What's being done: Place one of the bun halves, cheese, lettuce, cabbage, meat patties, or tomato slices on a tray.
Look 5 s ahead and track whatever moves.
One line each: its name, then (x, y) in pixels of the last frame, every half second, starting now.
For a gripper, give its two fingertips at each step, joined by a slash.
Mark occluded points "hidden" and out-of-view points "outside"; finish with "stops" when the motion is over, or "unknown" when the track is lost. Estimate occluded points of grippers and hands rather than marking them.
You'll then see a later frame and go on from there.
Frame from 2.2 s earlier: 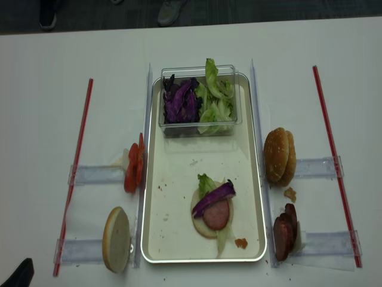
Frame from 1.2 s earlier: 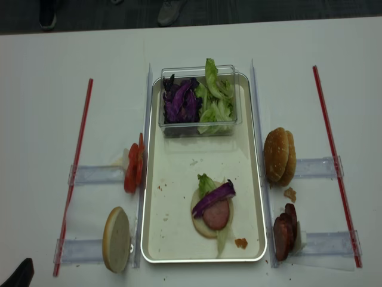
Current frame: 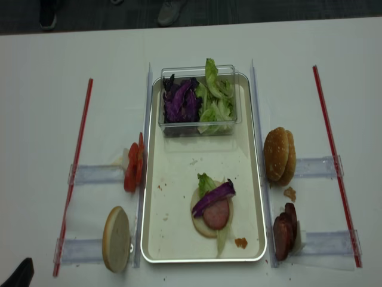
right gripper: outside outside outside outside outside outside (369, 212)/(381, 212) (355, 199)/(380, 198) (344, 175)/(371, 173) (336, 155)/(363, 152) (326, 139)/(353, 137)

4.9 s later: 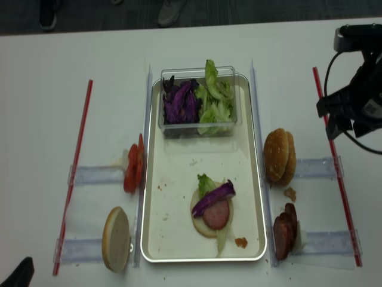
right gripper: (330, 139)/(357, 137) (314, 140)/(340, 138) (298, 140)/(322, 138) (283, 141)/(307, 140) (277, 145)/(300, 144) (270, 148)/(293, 148) (267, 152)/(288, 151) (269, 156)/(287, 154) (271, 156)/(286, 154) stops

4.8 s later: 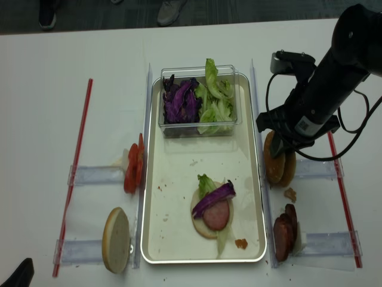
sesame top bun half: (275, 157) (275, 157) (275, 157) (275, 157) (275, 157) (275, 157) (275, 157) (275, 157) (275, 153) (275, 147) (276, 144)
right gripper: (273, 157)/(285, 155) (273, 157)/(285, 155) (273, 157)/(285, 155) (273, 158)/(285, 155) (273, 157)/(285, 155) (273, 157)/(285, 155) (273, 157)/(285, 155) (273, 157)/(285, 155) (273, 153)/(285, 151) (274, 148)/(285, 146) (274, 146)/(286, 143)

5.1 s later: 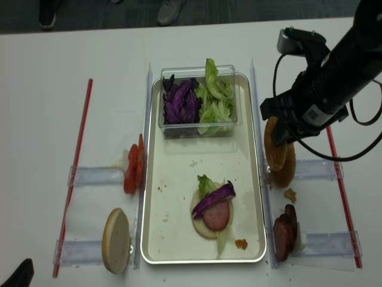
sesame top bun half: (276, 143) (278, 141) (283, 159) (282, 171) (275, 175) (268, 178) (251, 181) (230, 184) (216, 187) (207, 194) (206, 198)
right gripper: (275, 145)/(286, 143) (277, 142)/(289, 140) (283, 162)/(294, 159) (283, 176)/(294, 173) (276, 178)/(286, 178) (269, 181)/(279, 182) (254, 182)/(263, 185) (234, 183)/(243, 186) (221, 184)/(230, 188) (212, 190)/(222, 194) (209, 195)/(220, 198)

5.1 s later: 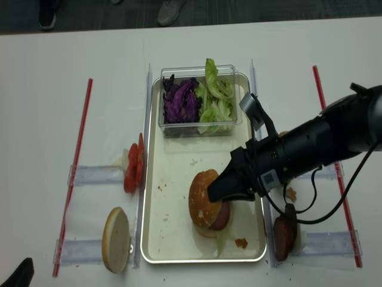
sesame top bun half: (206, 199) (209, 198) (208, 203) (209, 203) (211, 203) (212, 205) stops
right gripper: (209, 196)/(220, 199) (212, 195)/(223, 198) (213, 201)/(223, 203) (211, 198)/(226, 203) (214, 192)/(231, 201) (221, 191)/(238, 200) (228, 191)/(244, 200) (233, 186)/(250, 192) (241, 167)/(261, 169) (262, 149)/(283, 148) (287, 132)/(309, 130)

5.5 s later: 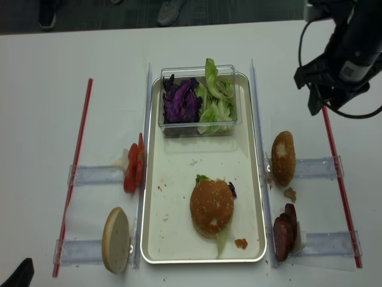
right gripper: (313, 115)/(336, 110) (342, 112)/(366, 111) (344, 134)/(368, 133) (350, 163)/(375, 162) (350, 207)/(376, 207) (358, 229)/(378, 228) (367, 250)/(380, 250) (373, 267)/(381, 267) outside outside outside

